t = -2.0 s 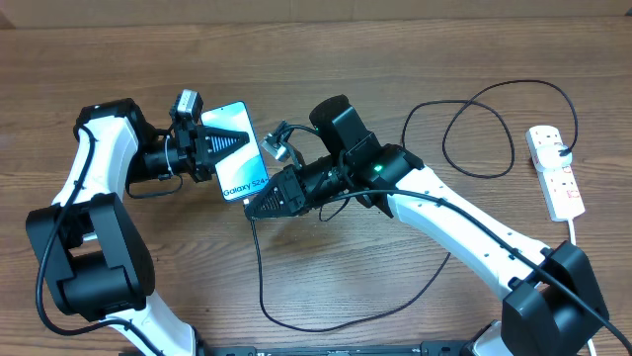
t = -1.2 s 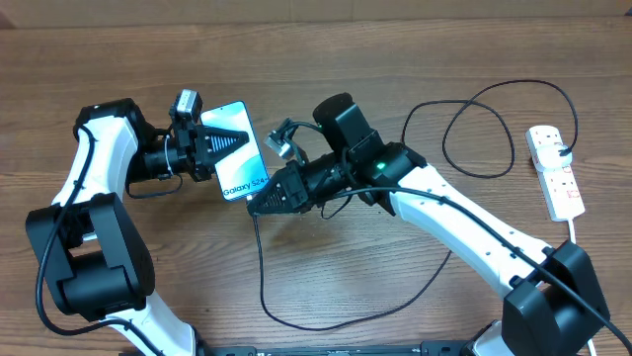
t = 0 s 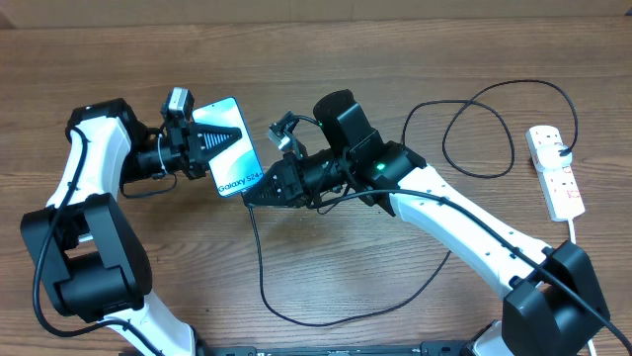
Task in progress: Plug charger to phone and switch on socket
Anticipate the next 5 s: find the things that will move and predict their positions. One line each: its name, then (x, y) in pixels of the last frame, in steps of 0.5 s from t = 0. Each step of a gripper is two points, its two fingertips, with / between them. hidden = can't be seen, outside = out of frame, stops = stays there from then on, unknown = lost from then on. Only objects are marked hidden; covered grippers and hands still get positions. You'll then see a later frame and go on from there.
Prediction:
Galaxy smartphone: (228, 146) (237, 153) (239, 154) (237, 153) (236, 152) (235, 152) (234, 149) (236, 148) (240, 151) (254, 163) (260, 164)
robot's left gripper: (242, 135)/(242, 135) (243, 138)/(243, 138) (252, 145)/(252, 144) (252, 141)/(252, 141) (251, 140)/(251, 140) (250, 142)/(250, 142) (250, 139)/(250, 139) (251, 137)/(251, 137) (261, 146)/(261, 146) (275, 161)/(275, 161) (275, 158)/(275, 158)
robot's right gripper: (248, 197)/(248, 197) (236, 178)/(251, 181) (259, 189)/(273, 193) (251, 217)/(255, 216) (253, 214)/(253, 214) (251, 212)/(251, 212) (250, 208)/(250, 208) (251, 205)/(251, 205) (246, 180)/(257, 181) (264, 162)/(281, 169) (254, 192)/(268, 196)

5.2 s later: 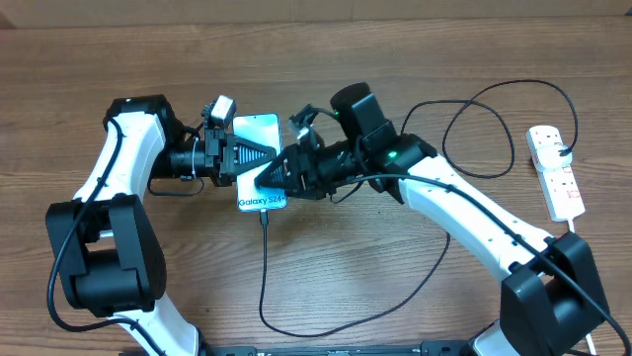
Galaxy smartphone: (260, 162) (260, 158) (260, 157) (271, 154) (316, 158) (332, 165) (308, 174) (287, 179) (280, 181) stops
black charger cable: (422, 196) (423, 196) (423, 195) (424, 195) (432, 198) (434, 199) (432, 200) stops
robot's left gripper: (275, 154)/(275, 154) (274, 149)/(274, 149) (273, 146)/(272, 143) (275, 155)/(272, 140) (246, 179)/(271, 162) (195, 188)/(236, 171) (190, 184)/(231, 167) stops
robot's right gripper: (260, 182)/(273, 189) (265, 175)/(270, 178) (267, 175)/(267, 175) (272, 173)/(272, 173) (330, 173)/(330, 173) (336, 186)/(336, 186) (313, 192)/(313, 192) (291, 195)/(292, 195) (287, 195)/(292, 196) (277, 191)/(296, 193) (269, 186)/(300, 189)

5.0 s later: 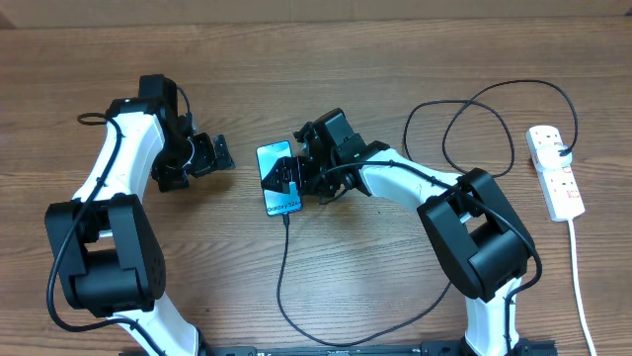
robot's right gripper: (269, 186)/(300, 189) (271, 183)/(305, 189) (276, 189)/(311, 199) (261, 203)/(297, 210) (314, 211)/(357, 219) (456, 138)/(503, 162) (588, 140)/(621, 184) outside (609, 162)/outside (582, 176)/(612, 213) (578, 171)/(608, 207)

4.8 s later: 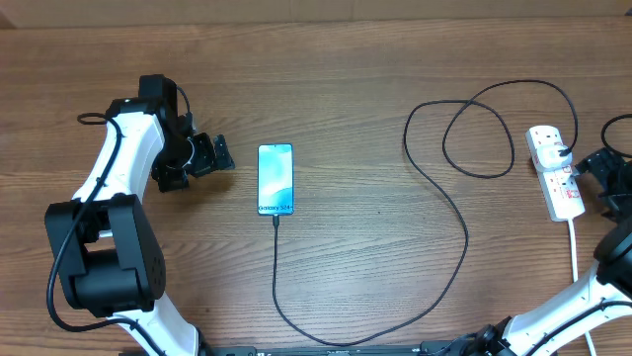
robot's right gripper: (577, 176)/(607, 213) (578, 169)/(607, 206) (575, 170)/(603, 207) (571, 170)/(599, 207) (570, 171)/(597, 209) (570, 172)/(597, 210) (564, 173)/(594, 209) (564, 172)/(595, 208) (567, 171)/(598, 207) (583, 157)/(615, 195) (566, 160)/(595, 200)

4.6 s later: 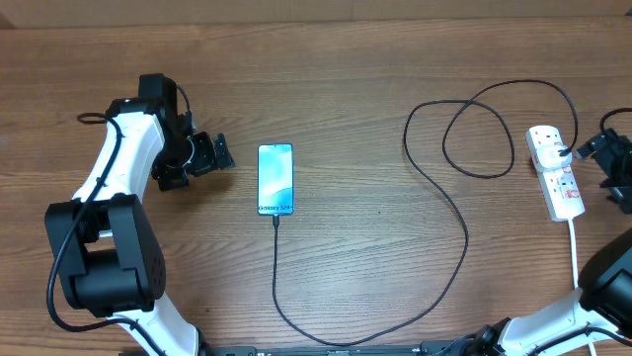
robot's left gripper: (189, 183)/(231, 166) (189, 182)/(230, 166) (189, 182)/(230, 165) (189, 182)/(231, 165) (190, 181)/(231, 164) (205, 156)/(252, 146) (215, 146)/(267, 143) (215, 146)/(267, 143) (216, 149)/(267, 146) (218, 189)/(266, 187) (209, 136)/(261, 145)
robot's right gripper: (579, 157)/(611, 196) (566, 160)/(595, 199) stops

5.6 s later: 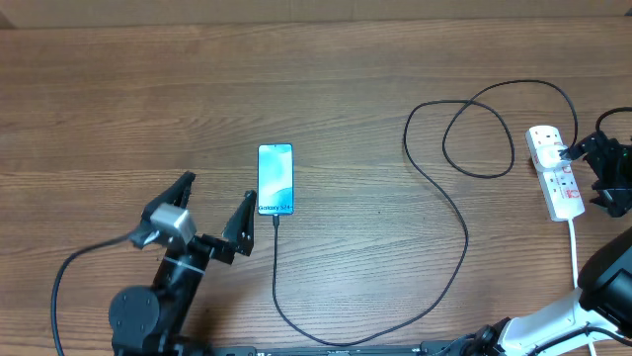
robot's left gripper: (191, 174)/(247, 191) (168, 191)/(228, 209) (183, 193)/(238, 207) (199, 203)/(248, 213) (202, 207)/(250, 216) (202, 207)/(250, 216) (194, 208)/(242, 213) stops

